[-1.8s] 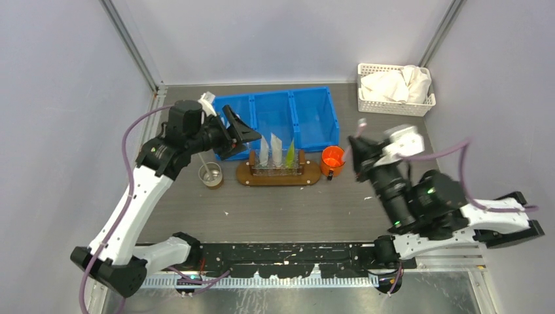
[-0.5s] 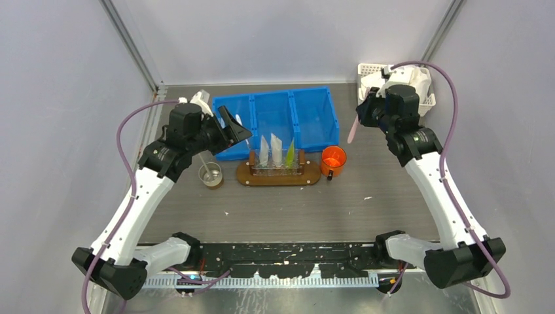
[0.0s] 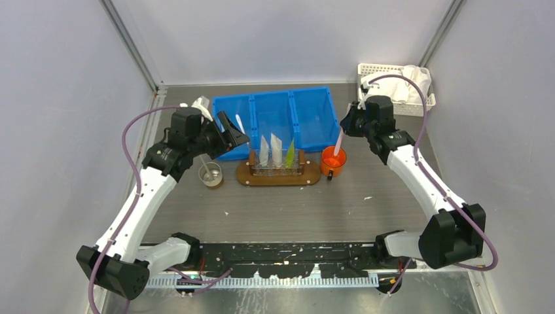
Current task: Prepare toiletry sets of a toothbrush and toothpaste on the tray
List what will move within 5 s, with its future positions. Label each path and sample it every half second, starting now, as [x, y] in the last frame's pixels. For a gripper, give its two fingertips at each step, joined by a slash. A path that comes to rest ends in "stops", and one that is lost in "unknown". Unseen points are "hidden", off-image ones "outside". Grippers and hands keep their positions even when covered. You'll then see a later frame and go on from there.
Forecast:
pink toothbrush: [343, 129] [340, 139] [336, 145] stops
robot's left gripper: [233, 146]/[248, 138] [235, 147]/[249, 139] [235, 149]/[249, 141] [202, 148]/[223, 132] [193, 165]/[208, 152] [200, 168]/[216, 151] [215, 127]/[221, 121] [218, 127]/[223, 121] [219, 126]/[226, 119] [219, 113]/[229, 105] [213, 109]/[223, 101]
robot's right gripper: [343, 123]/[344, 123] [340, 132]/[341, 132] [338, 143]/[348, 143] [343, 143]/[353, 145] [346, 151]/[356, 154] [345, 152]/[354, 155] [351, 113]/[359, 116] [346, 120]/[354, 124] [340, 115]/[349, 119] [322, 115]/[332, 117] [327, 121]/[330, 121]

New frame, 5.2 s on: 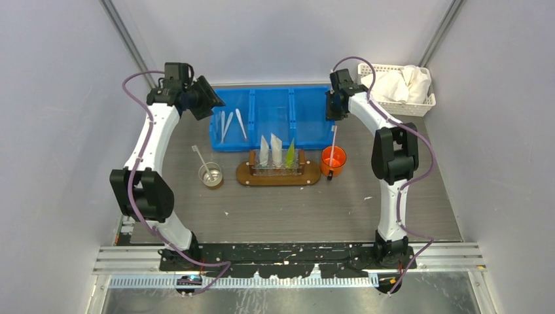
blue three-compartment bin: [271, 119] [274, 113] [277, 107] stops
robot's left gripper: [213, 112]/[223, 104] [213, 115]/[223, 107] [202, 117]/[221, 103] [199, 159]/[220, 144] [195, 180]/[219, 168] [197, 180]/[220, 168] [197, 180]/[220, 168] [199, 178]/[218, 168] [196, 179]/[219, 168] [188, 177]/[211, 165] [192, 186]/[206, 179]
robot's right gripper: [329, 119]/[331, 119] [331, 108]/[334, 109] [342, 89]/[355, 91] [357, 134]/[374, 138] [343, 155]/[357, 159] [342, 158]/[356, 162] [342, 162]/[352, 165] [346, 163]/[348, 164] stops

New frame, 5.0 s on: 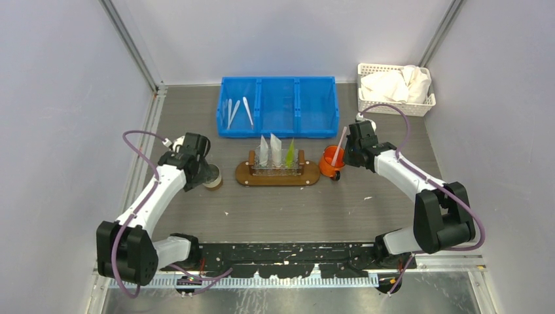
pink toothbrush: [339, 147] [339, 146] [343, 144] [343, 143] [335, 139] [323, 137] [314, 144] [315, 147] stops
orange mug: [332, 162] [332, 161] [336, 161] [337, 160] [330, 157] [321, 155] [314, 160] stops
clear glass cup: [211, 176] [209, 176] [211, 162] [217, 156] [228, 157] [235, 157] [237, 157] [238, 162] [237, 165] stops
white toothbrush: hidden [202, 164] [204, 148] [210, 141] [220, 142] [228, 142] [230, 142] [231, 147] [230, 151] stops
robot's left gripper: [193, 186]/[206, 179] [197, 181]/[198, 181] [198, 168]/[199, 167] [204, 157]/[205, 157] [220, 158]/[221, 158] [226, 157]/[227, 157] [227, 157]/[228, 157] [228, 161]/[229, 161] [226, 166]/[229, 165] [224, 167]/[234, 163] [225, 167]/[234, 164]
robot's right gripper: [344, 160]/[346, 161] [343, 159]/[345, 160] [348, 164]/[350, 165] [352, 154]/[354, 154] [341, 157]/[343, 157] [327, 151]/[328, 151] [325, 156]/[327, 156] stops

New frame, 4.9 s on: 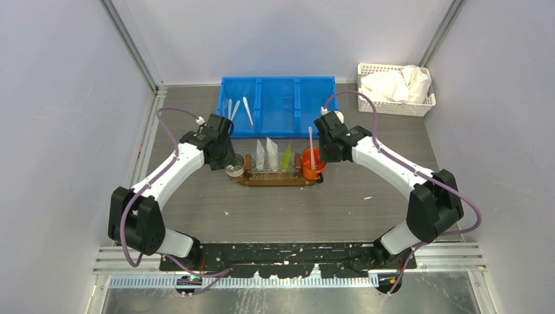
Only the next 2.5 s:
robot's left gripper: [225, 167]/[234, 164] [226, 168]/[236, 165] [223, 166]/[236, 162] [205, 163]/[231, 154] [193, 185]/[218, 179] [193, 185]/[218, 179]
robot's right gripper: [324, 159]/[327, 159] [325, 159]/[329, 159] [325, 159]/[332, 159] [332, 159]/[358, 159] [343, 171]/[369, 172] [341, 175]/[366, 177]

